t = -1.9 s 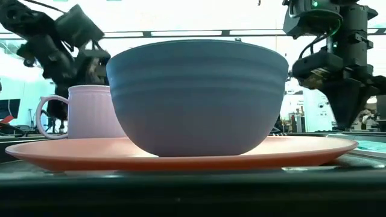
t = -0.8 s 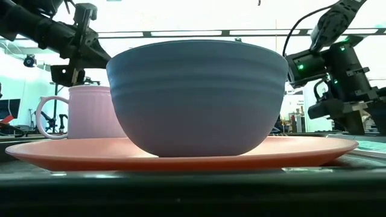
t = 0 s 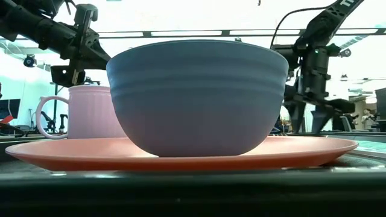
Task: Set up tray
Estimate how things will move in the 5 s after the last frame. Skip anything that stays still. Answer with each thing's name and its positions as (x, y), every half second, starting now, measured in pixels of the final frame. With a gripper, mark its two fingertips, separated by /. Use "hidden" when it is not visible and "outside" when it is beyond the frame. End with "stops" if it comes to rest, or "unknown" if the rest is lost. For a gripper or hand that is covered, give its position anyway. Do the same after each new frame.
robot's right gripper: (295, 144)/(311, 148) (265, 118)/(275, 121) (275, 147)/(281, 145) (262, 149)/(266, 149) (269, 151)/(270, 151) (274, 143)/(274, 143) (276, 143)/(280, 143) (287, 154)/(291, 153) (291, 158)/(292, 158) (284, 149)/(284, 149) (294, 141)/(294, 141)

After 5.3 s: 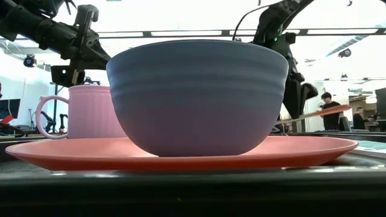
orange-handled knife: (312, 115) (333, 119) (353, 124) hidden hidden hidden hidden hidden hidden hidden hidden
robot's left gripper: (119, 69)/(119, 68) (119, 69)/(119, 69) (118, 70)/(118, 70) (117, 69)/(118, 69) (117, 69)/(117, 69) (118, 67)/(118, 67) (123, 56)/(123, 56) (154, 60)/(156, 56) (207, 86)/(212, 83) (229, 118)/(234, 117) (233, 127)/(238, 125)
robot's right gripper: (295, 129)/(295, 129) (304, 113)/(304, 113) (335, 138)/(336, 138) (331, 166)/(333, 166) (329, 159)/(351, 163) (293, 119)/(319, 126) (252, 110)/(263, 116) (286, 91)/(295, 97) (318, 81)/(331, 88) (318, 79)/(331, 85) (313, 77)/(324, 84)

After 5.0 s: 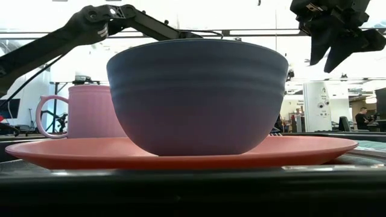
teal-handled spoon: hidden hidden hidden hidden hidden hidden (270, 125) (270, 89) (256, 18) hidden hidden
robot's left gripper: (233, 127)/(238, 125) (235, 132)/(241, 129) (236, 135)/(243, 133) (238, 144)/(245, 143) (238, 147)/(240, 148) (240, 142)/(242, 143) (242, 132)/(244, 131) (244, 92)/(246, 90) (237, 29)/(238, 24) outside outside
robot's right gripper: (313, 77)/(324, 84) (314, 78)/(325, 84) (314, 77)/(324, 83) (314, 77)/(324, 82) (314, 77)/(324, 82) (316, 78)/(324, 82) (306, 65)/(313, 70) (307, 59)/(313, 64) (270, 26)/(275, 37) outside/(261, 14) outside/(246, 1)

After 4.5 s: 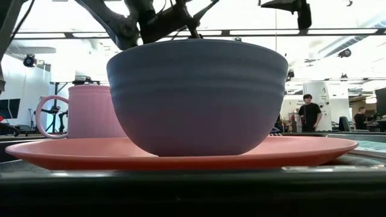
teal-handled spoon: hidden hidden hidden hidden hidden hidden hidden hidden (246, 4) (292, 21) (345, 66)
robot's left gripper: outside outside outside outside outside outside outside outside (215, 13)/(211, 2) (206, 20)/(202, 9) (206, 21)/(202, 9)
robot's right gripper: outside/(261, 14) outside/(246, 1) outside outside outside outside outside outside (237, 11)/(238, 12) (289, 31)/(290, 32) (355, 70)/(357, 72)

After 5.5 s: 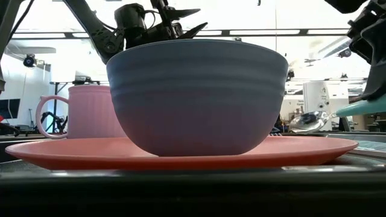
teal-handled spoon: (346, 113) (362, 121) (365, 129) (368, 138) (369, 142) (369, 142) (366, 142) (359, 142) (353, 142) stops
robot's left gripper: (206, 21)/(202, 10) (206, 23)/(202, 12) (206, 26)/(202, 14) (205, 29)/(202, 17) (205, 29)/(202, 18) (205, 30)/(201, 19) (205, 30)/(201, 19) (205, 30)/(201, 19) (205, 30)/(201, 19) (204, 31)/(201, 19) (202, 23)/(198, 11)
robot's right gripper: (365, 127)/(368, 129) outside outside outside outside (372, 155)/(383, 162) (368, 159)/(375, 163) (346, 162)/(353, 165) (343, 140)/(349, 144) (306, 72)/(310, 75) outside

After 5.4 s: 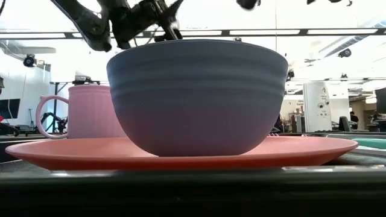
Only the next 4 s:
robot's left gripper: outside outside outside (110, 20)/(102, 8) (116, 31)/(109, 20) (88, 8)/outside outside outside outside
robot's right gripper: outside (263, 6)/(263, 10) (296, 7)/(295, 11) (305, 25)/(303, 28) (301, 48)/(299, 51) (300, 60)/(298, 63) (305, 54)/(304, 57) (324, 45)/(321, 48) (324, 45)/(321, 48)

